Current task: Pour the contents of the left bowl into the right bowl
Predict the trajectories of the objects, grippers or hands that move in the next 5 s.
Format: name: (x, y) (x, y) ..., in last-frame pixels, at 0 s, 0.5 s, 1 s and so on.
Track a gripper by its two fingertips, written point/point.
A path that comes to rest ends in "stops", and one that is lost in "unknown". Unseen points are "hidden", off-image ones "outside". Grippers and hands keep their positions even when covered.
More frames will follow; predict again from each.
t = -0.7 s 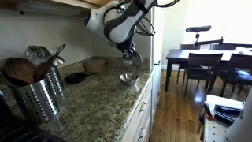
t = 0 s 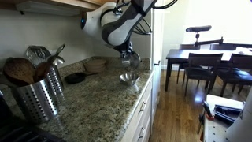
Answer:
steel bowl: (131, 61) (132, 61) (132, 61) (133, 62) (133, 62) (133, 62) (133, 62) (134, 58) (132, 58) (126, 62) (121, 67)
gripper: (132, 53)/(132, 54) (133, 53)/(133, 54) (133, 52)/(133, 53) (133, 52)/(133, 53) (133, 52)/(133, 53) (133, 53)/(133, 54) (134, 52)/(134, 53) (136, 49)/(136, 50) (136, 50)/(136, 51) (131, 55)/(130, 55) (127, 59)/(126, 60)

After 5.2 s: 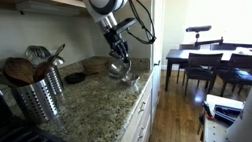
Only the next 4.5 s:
steel bowl: (120, 69) (118, 74) (116, 80) (113, 85) (111, 90) (112, 92) (113, 93) (114, 96) stops
gripper: (126, 62)/(126, 62) (125, 67)/(124, 68) (123, 73)/(122, 74) (121, 80)/(120, 80) (119, 85)/(118, 85) (120, 86)/(119, 87) (120, 87)/(119, 88) (122, 86)/(118, 89) (125, 82)/(116, 88) (125, 81)/(115, 87)

